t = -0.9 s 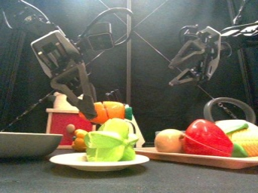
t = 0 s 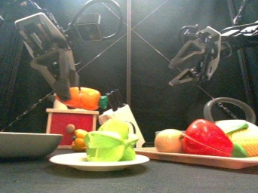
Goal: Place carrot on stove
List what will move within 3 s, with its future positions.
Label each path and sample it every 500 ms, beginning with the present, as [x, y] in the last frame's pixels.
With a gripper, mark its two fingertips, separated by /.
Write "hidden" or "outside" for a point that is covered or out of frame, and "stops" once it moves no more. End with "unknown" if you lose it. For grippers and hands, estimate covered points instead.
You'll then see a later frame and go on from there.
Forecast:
orange toy carrot: [81, 99] [22, 89] [15, 102] [12, 109] [9, 117] [6, 120] [5, 120]
left gripper: [65, 100]/[75, 96] [0, 86]/[22, 85] [0, 99]/[10, 99] [0, 106]/[9, 106] [0, 114]/[7, 112] [0, 117]/[7, 114] [0, 117]/[7, 114]
right gripper: [170, 67]/[170, 84] [169, 70]/[170, 86] [167, 76]/[169, 92] stops

